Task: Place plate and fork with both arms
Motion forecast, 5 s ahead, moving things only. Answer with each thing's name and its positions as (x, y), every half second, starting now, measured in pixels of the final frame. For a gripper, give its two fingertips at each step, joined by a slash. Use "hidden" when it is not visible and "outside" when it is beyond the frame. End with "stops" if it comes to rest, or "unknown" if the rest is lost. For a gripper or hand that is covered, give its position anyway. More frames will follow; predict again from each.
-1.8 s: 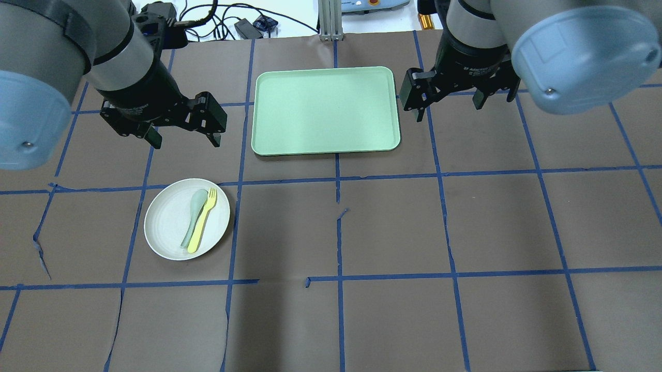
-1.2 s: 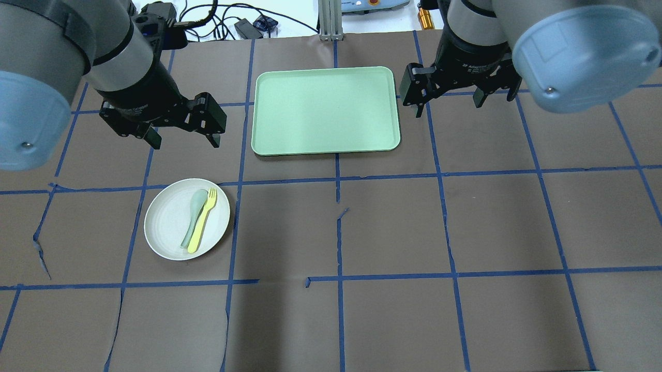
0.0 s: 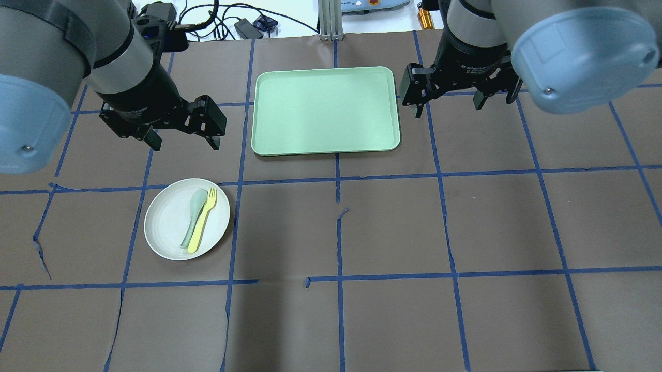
white round plate: (187, 219) (187, 219) (187, 219) (187, 219) (185, 225) (185, 222) (203, 178) (252, 128) (301, 98) (314, 93) (317, 94)
yellow plastic fork: (203, 220) (203, 220) (203, 220) (203, 220) (198, 229) (197, 229) (216, 184) (264, 132) (309, 100) (321, 95) (324, 96)
pale green spoon: (193, 217) (193, 217) (193, 217) (193, 217) (187, 228) (183, 229) (202, 186) (251, 135) (298, 104) (311, 100) (314, 100)
robot's left gripper: (161, 146)/(215, 144) (148, 155)/(198, 151) (127, 203)/(167, 201) (134, 232)/(161, 230) (143, 235)/(155, 233) (145, 227)/(148, 227) (153, 189)/(155, 189) (211, 136)/(212, 135) (267, 109)/(269, 108) (279, 108)/(280, 107) (287, 114)/(288, 113)

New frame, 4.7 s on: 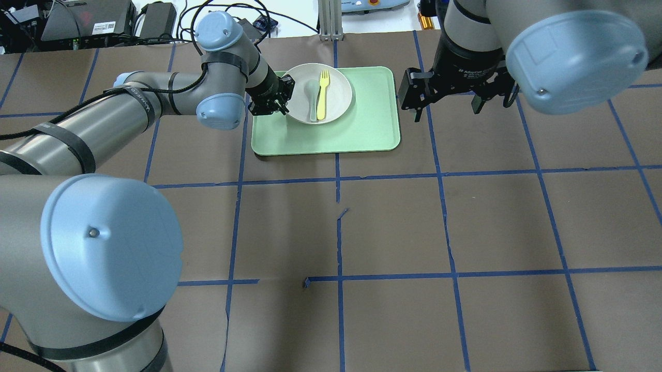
robot's left gripper: (283, 110)/(284, 109) (287, 115)/(289, 114) (235, 112)/(259, 95) (160, 93)/(200, 77) (161, 116)/(210, 107) (171, 147)/(222, 144) stops
robot's right gripper: (417, 117)/(472, 110) (417, 117)/(471, 110) (417, 116)/(471, 109) (417, 116)/(471, 109) (416, 115)/(470, 108) (401, 103)/(452, 96) (341, 73)/(383, 70) (314, 85)/(349, 90) (318, 99)/(344, 104) (320, 102)/(342, 107) (323, 106)/(339, 109)

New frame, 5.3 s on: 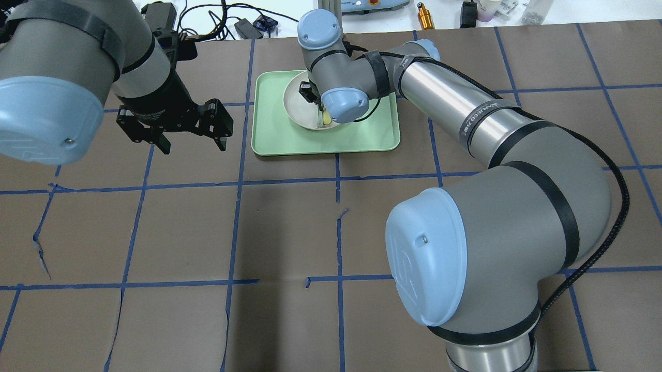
yellow plastic fork: (329, 99) (331, 99) (332, 100) (334, 101) (338, 100) (341, 98) (347, 91) (362, 86) (382, 94) (374, 107) (369, 112)
pale green spoon: (320, 104) (321, 105) (324, 105) (329, 106) (332, 106) stops
robot's right gripper: (323, 107)/(339, 110) (325, 110)/(339, 112) (327, 112)/(337, 114) (332, 114)/(342, 116) (336, 111)/(342, 112) (342, 110)/(346, 111) (343, 108)/(346, 108) (369, 90)/(372, 90) (383, 106)/(387, 106) (374, 119)/(378, 119) (367, 106)/(390, 104)

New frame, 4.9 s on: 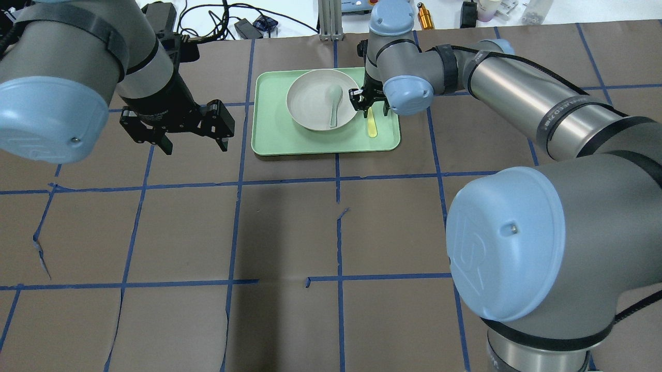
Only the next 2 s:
robot's right gripper: (368, 114)/(384, 113) (378, 89)/(417, 85) (429, 90)/(480, 87) (433, 110)/(488, 108) (433, 124)/(487, 122)

